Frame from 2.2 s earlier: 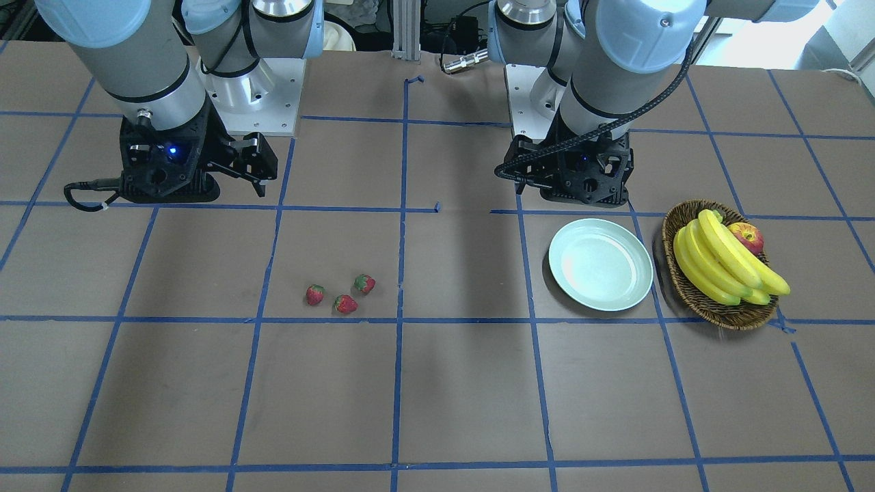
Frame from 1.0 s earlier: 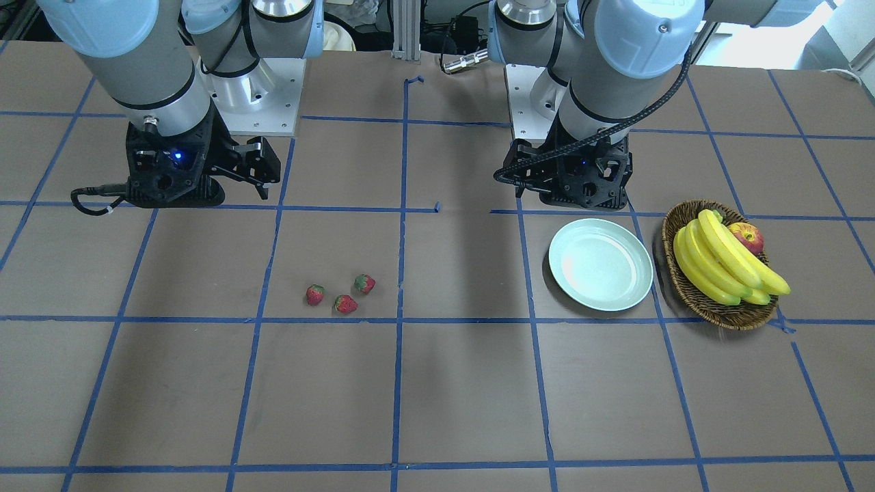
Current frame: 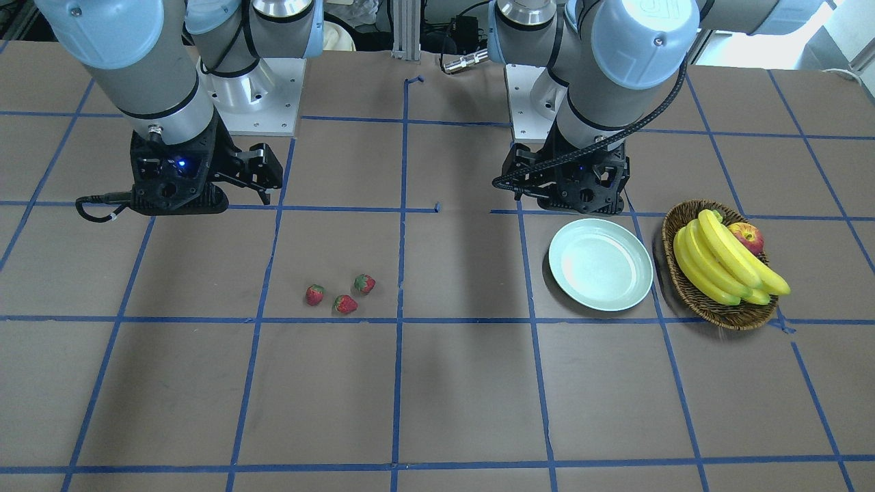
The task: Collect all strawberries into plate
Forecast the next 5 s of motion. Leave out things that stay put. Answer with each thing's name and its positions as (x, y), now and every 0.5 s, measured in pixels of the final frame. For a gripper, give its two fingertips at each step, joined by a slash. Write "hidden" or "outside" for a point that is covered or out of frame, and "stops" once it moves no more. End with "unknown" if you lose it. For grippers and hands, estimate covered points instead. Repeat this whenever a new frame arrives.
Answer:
red strawberry: (314, 294) (314, 294) (314, 294) (314, 294) (314, 294) (314, 294) (314, 294) (303, 295) (319, 290) (363, 280) (406, 270)
robot's left gripper: (579, 203)/(520, 196) (580, 203)/(520, 196) (579, 205)/(519, 199) (577, 206)/(518, 200) (576, 206)/(518, 200) (576, 206)/(517, 199) (576, 206)/(518, 199) (577, 206)/(518, 199) (585, 204)/(525, 198) (639, 211)/(580, 209) (649, 225)/(592, 223)
robot's right gripper: (267, 201)/(199, 204) (272, 219)/(206, 222) (297, 267)/(239, 268) (319, 282)/(275, 275) (329, 291)/(292, 282) (329, 295)/(293, 286) (328, 295)/(296, 287) (319, 294)/(303, 290) (305, 288)/(288, 284) (357, 273)/(339, 271) (417, 266)/(400, 266)

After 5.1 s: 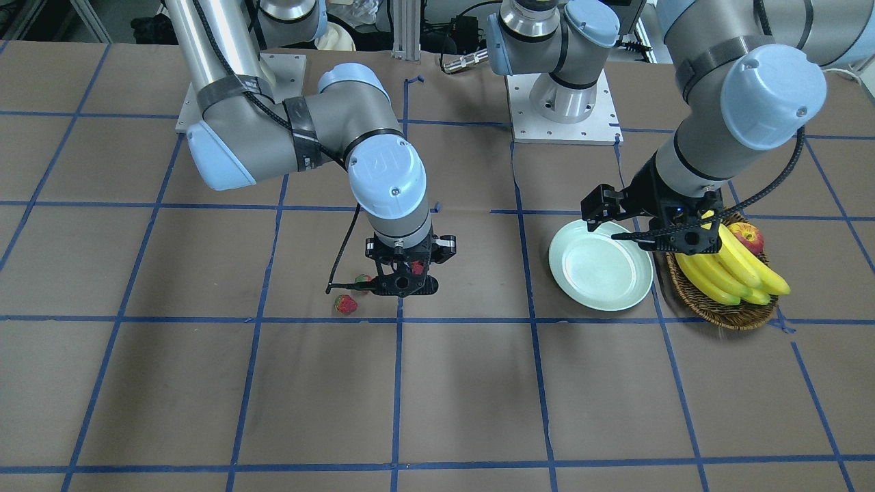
red strawberry: (417, 268) (428, 276) (437, 284) hidden hidden hidden (428, 282) stops
robot's left gripper: (647, 228)/(591, 226) (642, 234)/(587, 232) (641, 235)/(586, 233) (641, 235)/(586, 233) (639, 234)/(583, 231) (627, 232)/(570, 228) stops
robot's right gripper: (425, 266)/(408, 266) (444, 271)/(428, 272) (447, 272)/(425, 273) (459, 266)/(410, 270) (406, 289)/(352, 288) (350, 315)/(300, 297) (352, 312)/(310, 287) (362, 307)/(322, 283) (364, 313)/(324, 291) (355, 309)/(336, 298) (354, 312)/(337, 303)

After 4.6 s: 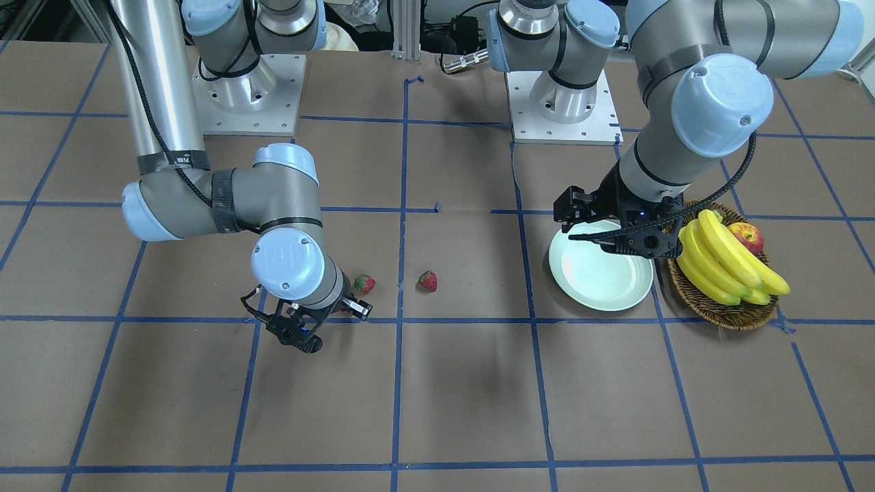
red strawberry: hidden hidden (393, 291) (419, 285) (445, 280) (457, 275) stops
robot's right gripper: (354, 308)/(337, 298) (356, 312)/(339, 303) (426, 281)/(407, 276) (464, 265)/(445, 264) (466, 265)/(447, 264) (474, 262)/(435, 262) (461, 261)/(411, 261) (400, 271)/(349, 279) (368, 273)/(318, 278) (383, 283)/(335, 280) (384, 286)/(343, 280)

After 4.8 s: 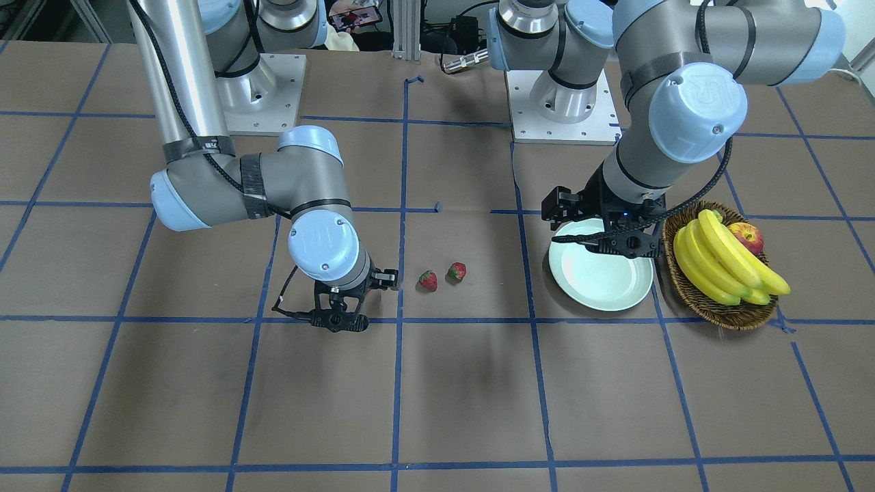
red strawberry: hidden hidden hidden (370, 291) hidden hidden hidden hidden hidden (491, 276) (491, 276)
robot's left gripper: (610, 229)/(554, 225) (609, 229)/(554, 225) (610, 229)/(555, 225) (614, 229)/(558, 225) (632, 229)/(576, 226) (667, 231)/(612, 229) (666, 231)/(612, 229) stops
robot's right gripper: (385, 286)/(341, 280) (379, 283)/(349, 279) (372, 283)/(355, 281) (377, 291)/(359, 290) (424, 283)/(405, 283) (476, 273)/(458, 273) (500, 266)/(483, 268) (504, 263)/(488, 265) (505, 265)/(480, 268) (522, 253)/(474, 260) (477, 232)/(422, 238)

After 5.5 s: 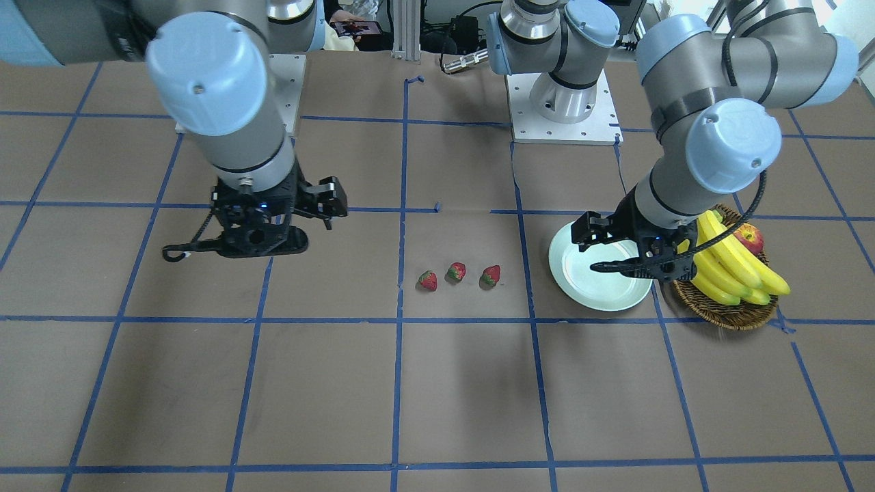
robot's left gripper: (638, 247)/(584, 245) (581, 271)/(530, 267) (540, 278)/(495, 271) (521, 285)/(482, 273) (512, 284)/(477, 271) (502, 274)/(487, 269) (524, 270)/(509, 265) (605, 259)/(589, 253) (635, 254)/(619, 248) (640, 261)/(594, 245) (566, 264)/(520, 251)
robot's right gripper: (335, 226)/(270, 231) (250, 211)/(181, 215) (235, 212)/(166, 215) stops

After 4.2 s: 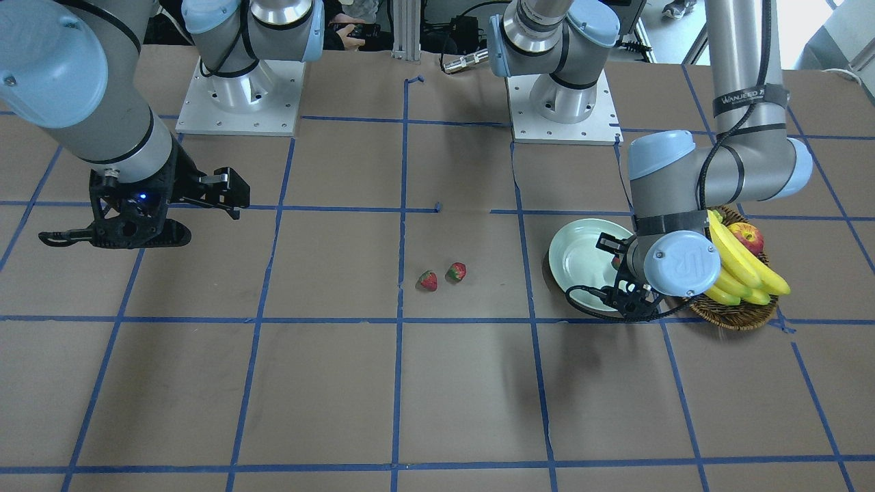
robot's left gripper: (638, 255)/(617, 247) (621, 263)/(574, 247) (543, 263)/(497, 251) (497, 268)/(458, 258) (478, 271)/(443, 260) (468, 267)/(451, 262) (487, 272)/(472, 268) (574, 269)/(559, 264) (618, 259)/(602, 253) (612, 268)/(567, 255) (527, 271)/(480, 266)

